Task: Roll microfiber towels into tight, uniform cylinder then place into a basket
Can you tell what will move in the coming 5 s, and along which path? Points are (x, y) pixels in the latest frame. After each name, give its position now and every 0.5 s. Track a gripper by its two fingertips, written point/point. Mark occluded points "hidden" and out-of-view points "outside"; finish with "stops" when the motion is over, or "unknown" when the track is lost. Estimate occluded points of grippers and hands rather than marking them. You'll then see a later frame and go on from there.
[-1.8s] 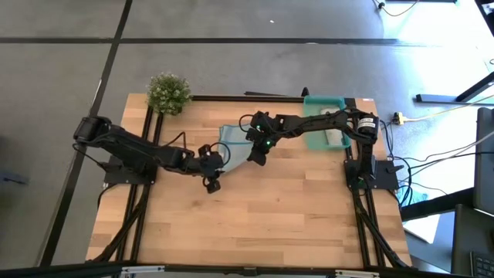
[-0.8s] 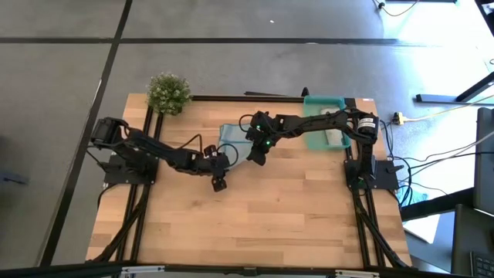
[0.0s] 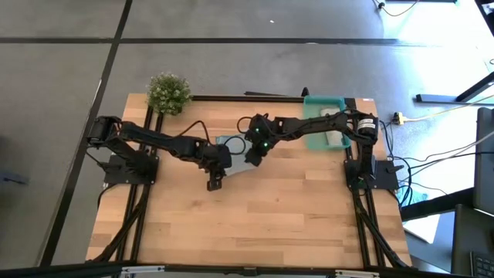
light blue microfiber towel: (233, 154) (232, 154) (231, 152) (230, 151) (233, 156) (237, 168) (240, 175) (242, 176) (244, 174) (245, 172) (245, 170)
robot's left gripper: (225, 176)/(225, 177) (225, 174)/(225, 174) (225, 170)/(225, 170) (223, 157)/(223, 157) (222, 160)/(222, 160) (222, 178)/(222, 178) (227, 182)/(227, 182) (230, 180)/(230, 180) (231, 182)/(231, 182) stops
robot's right gripper: (247, 160)/(247, 160) (246, 155)/(246, 154) (246, 158)/(246, 157) (246, 157)/(246, 157) (246, 162)/(246, 161) (250, 181)/(250, 181) (252, 189)/(252, 189) (255, 189)/(255, 189) (258, 185)/(258, 184) (261, 180)/(261, 180) (258, 173)/(258, 173)

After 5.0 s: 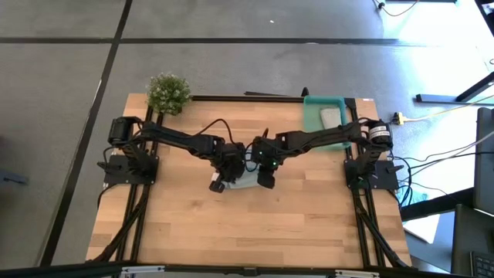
light blue microfiber towel: (245, 170) (244, 166) (243, 164) (243, 162) (242, 160) (242, 159) (242, 160) (243, 162) stops
robot's left gripper: (234, 184)/(234, 184) (234, 185)/(234, 185) (234, 180)/(234, 180) (233, 174)/(233, 174) (222, 176)/(222, 176) (221, 177)/(221, 177) (222, 176)/(222, 176) (221, 180)/(221, 180) (226, 174)/(226, 174) (230, 174)/(230, 174) (232, 170)/(232, 170)
robot's right gripper: (258, 173)/(258, 173) (256, 165)/(256, 165) (257, 165)/(257, 165) (257, 168)/(257, 168) (251, 166)/(251, 166) (251, 161)/(251, 161) (254, 168)/(254, 167) (253, 164)/(253, 164) (256, 162)/(256, 162) (259, 164)/(259, 164) (260, 162)/(260, 161)

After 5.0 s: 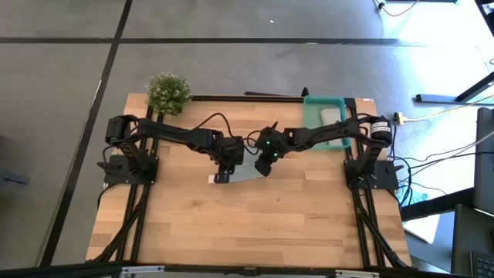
robot's left gripper: (232, 170)/(232, 170) (228, 175)/(228, 175) (229, 172)/(229, 172) (232, 170)/(232, 170) (231, 166)/(231, 169) (231, 166)/(231, 169) (231, 166)/(231, 170) (227, 160)/(227, 163) (222, 169)/(221, 173) stops
robot's right gripper: (260, 162)/(260, 161) (258, 164)/(258, 163) (259, 164)/(259, 163) (262, 167)/(262, 167) (262, 171)/(264, 167) (262, 170)/(264, 164) (261, 180)/(262, 174) (262, 179)/(263, 173) (264, 175)/(264, 169) (266, 180)/(265, 173) (267, 179)/(265, 172)

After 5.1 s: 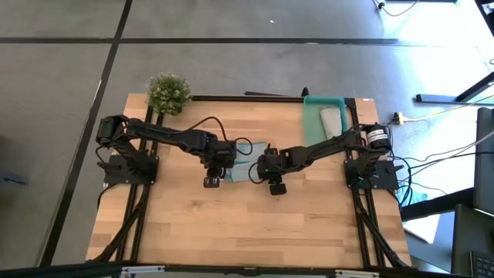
light blue microfiber towel: (245, 163) (245, 164) (243, 161) (247, 152) (249, 157) (249, 180) (250, 189) stops
robot's left gripper: (221, 171)/(220, 175) (221, 171)/(220, 175) (221, 172)/(220, 176) (222, 174)/(222, 178) (231, 155)/(231, 159) (223, 178)/(223, 182) (227, 190)/(226, 194) (235, 188)/(235, 192) stops
robot's right gripper: (267, 178)/(266, 171) (266, 178)/(266, 177) (261, 167)/(261, 166) (262, 153)/(262, 153) (263, 157)/(263, 157) (265, 187)/(265, 187) stops

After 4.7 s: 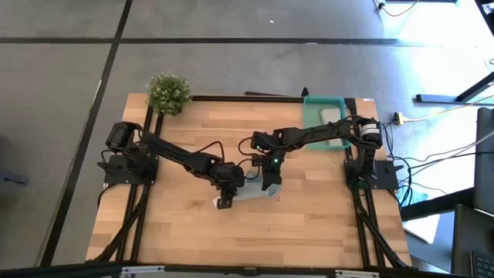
light blue microfiber towel: (252, 187) (253, 186) (253, 186) (253, 188) (254, 186) (256, 189) (259, 188) (260, 188) (260, 186) (261, 185) (263, 182)
robot's left gripper: (237, 191)/(237, 195) (237, 194)/(236, 196) (236, 192)/(236, 192) (237, 193)/(237, 193) (238, 189)/(238, 189) (239, 190)/(239, 190) (243, 189)/(243, 189) (229, 190)/(229, 190) (245, 181)/(245, 181) (251, 177)/(251, 177) (249, 174)/(249, 174)
robot's right gripper: (263, 190)/(263, 190) (264, 190)/(264, 190) (268, 191)/(268, 191) (269, 188)/(269, 187) (270, 185)/(270, 185) (276, 193)/(276, 193) (276, 188)/(276, 188) (275, 188)/(275, 187) (273, 188)/(273, 187) (273, 188)/(273, 188) (273, 185)/(274, 183)

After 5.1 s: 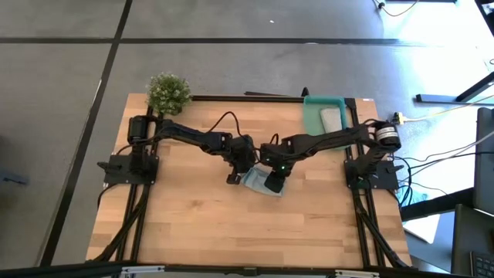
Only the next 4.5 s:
robot's left gripper: (249, 173)/(249, 173) (250, 172)/(250, 172) (244, 165)/(244, 165) (255, 179)/(255, 179) (261, 176)/(261, 176) (260, 175)/(260, 175) (259, 173)/(259, 173) (259, 159)/(259, 159) (251, 168)/(251, 168) (247, 172)/(247, 172)
robot's right gripper: (273, 184)/(274, 182) (279, 185)/(280, 183) (278, 186)/(279, 184) (277, 186)/(278, 184) (277, 185)/(278, 184) (278, 180)/(279, 178) (275, 174)/(276, 172) (279, 181)/(280, 180) stops

